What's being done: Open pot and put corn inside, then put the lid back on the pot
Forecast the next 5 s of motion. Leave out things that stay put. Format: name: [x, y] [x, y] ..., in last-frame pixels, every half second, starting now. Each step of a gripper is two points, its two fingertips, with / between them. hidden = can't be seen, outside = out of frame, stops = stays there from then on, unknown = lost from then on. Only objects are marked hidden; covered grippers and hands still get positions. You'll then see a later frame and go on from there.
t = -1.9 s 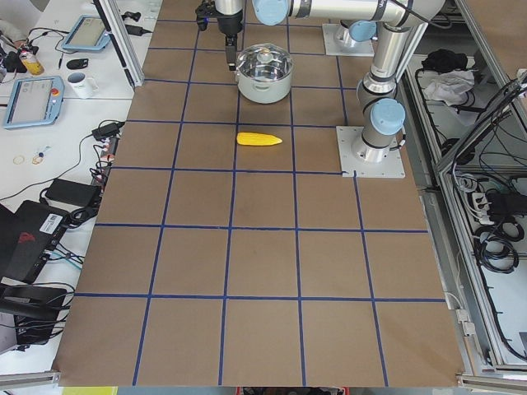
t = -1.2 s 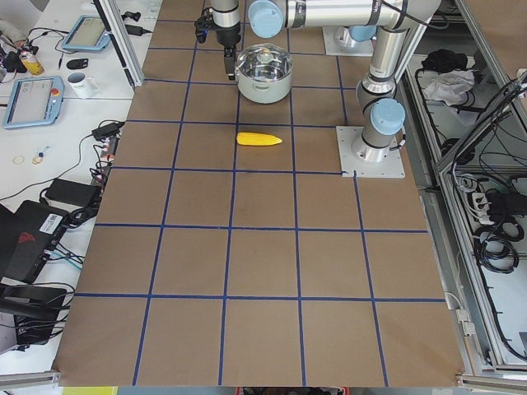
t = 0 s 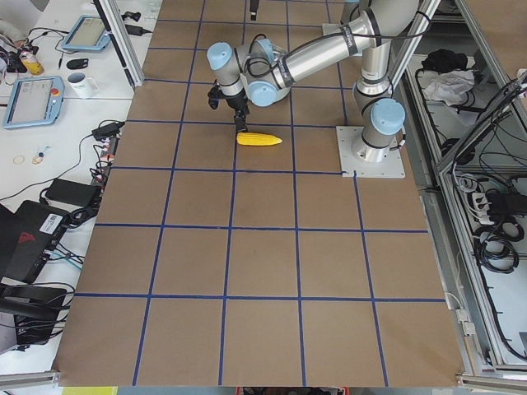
yellow corn cob: [259, 139] [259, 139] [259, 139] [257, 135] [256, 129] [257, 106] [259, 81] [261, 56] [260, 57] [258, 59] [258, 62]
robot's left gripper: [247, 135]/[248, 118] [253, 143]/[254, 126] [256, 147]/[256, 131] [256, 144]/[256, 135] [254, 135]/[254, 127] [245, 114]/[245, 109] [246, 90]/[246, 85] [257, 62]/[258, 57] [262, 56]/[262, 51] [256, 62]/[256, 56] [255, 65]/[255, 60]
robot's right gripper: [253, 29]/[255, 18] [260, 57]/[262, 44] [264, 60]/[266, 48] [263, 59]/[265, 51] [262, 54]/[263, 46] [257, 25]/[258, 18] outside stops

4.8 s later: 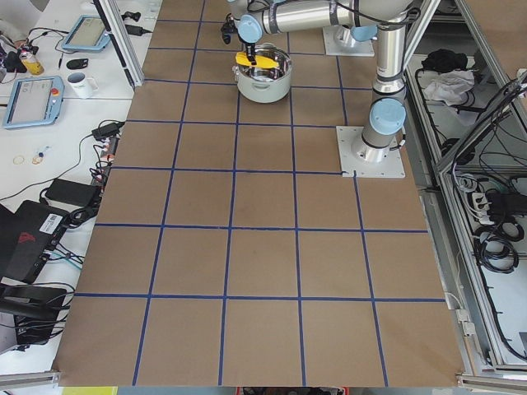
yellow corn cob: [257, 61] [261, 63] [263, 66] [262, 69] [262, 72] stops
glass pot lid: hidden hidden hidden hidden hidden [264, 22] [263, 39] [263, 51] [263, 57] stops
robot's left gripper: [254, 65]/[254, 60] [258, 66]/[258, 61] [260, 71]/[260, 66] [259, 75]/[259, 63] [255, 73]/[255, 60] [242, 77]/[243, 63] [239, 77]/[239, 62] [238, 74]/[237, 59] stops
robot's right gripper: outside outside outside outside outside [261, 11]/[261, 4] [259, 39]/[260, 33] [260, 51]/[261, 44] [262, 54]/[263, 47] stops

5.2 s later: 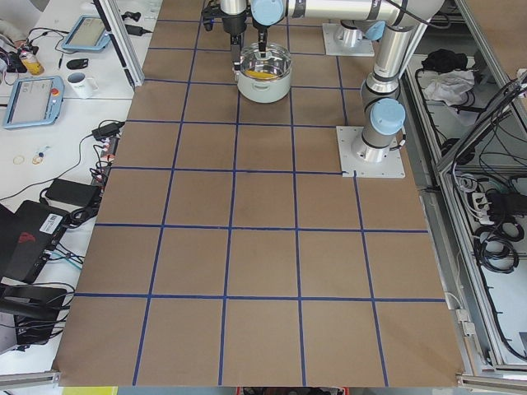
robot's right gripper: [262, 56]/[263, 49] [262, 57]/[263, 50] [262, 56]/[263, 49] [263, 57]/[264, 50] [263, 57]/[264, 50] [263, 57]/[263, 50] [262, 57]/[263, 50] [263, 58]/[263, 50] [263, 58]/[264, 49] [262, 52]/[263, 40] [259, 21]/[261, 9]

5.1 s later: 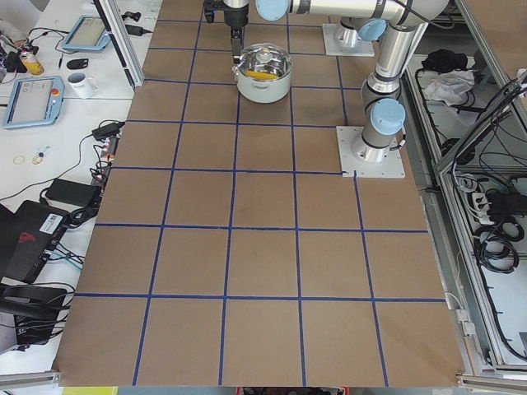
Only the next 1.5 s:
robot's right gripper: [258, 14]/[260, 2] outside stops

